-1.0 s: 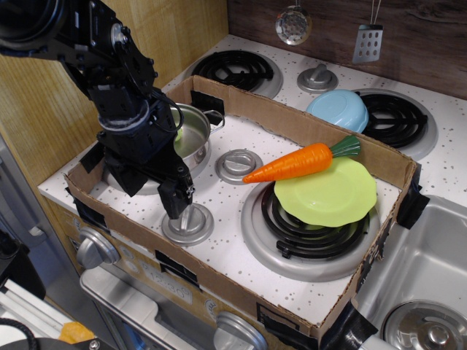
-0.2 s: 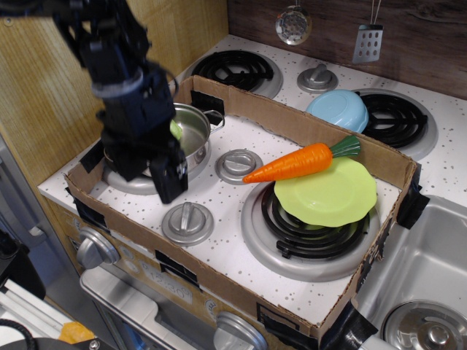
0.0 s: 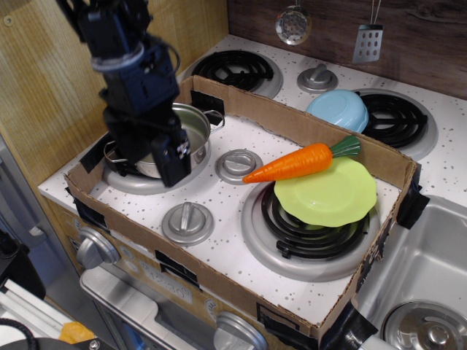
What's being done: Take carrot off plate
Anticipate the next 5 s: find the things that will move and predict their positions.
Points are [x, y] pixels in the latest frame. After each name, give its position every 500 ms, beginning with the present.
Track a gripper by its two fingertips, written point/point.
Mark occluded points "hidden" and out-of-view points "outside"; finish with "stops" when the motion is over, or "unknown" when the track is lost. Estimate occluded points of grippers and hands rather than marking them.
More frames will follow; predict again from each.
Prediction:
orange toy carrot: [302, 161] [302, 161] [302, 161] [302, 161] [302, 161] [302, 161] [301, 157] [294, 141] [284, 119] [270, 101] [279, 98]
black robot gripper: [174, 182]/[134, 161] [223, 166]/[193, 139] [271, 156]/[247, 125] [290, 164]/[266, 131] [309, 171]/[286, 138] [318, 185]/[295, 151] [319, 172]/[303, 148] [311, 157]/[300, 133] [299, 136]/[296, 113] [273, 122]/[283, 101] [275, 120]/[290, 100]

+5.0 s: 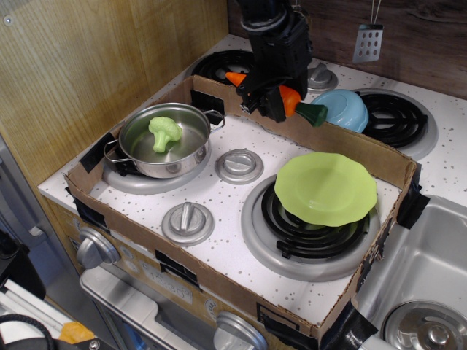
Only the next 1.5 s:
orange toy carrot: [279, 98] [251, 111] [235, 120] [245, 128]
black robot gripper: [275, 120]/[290, 100] [251, 134]/[265, 111] [231, 145]/[250, 118] [239, 140]/[264, 104]

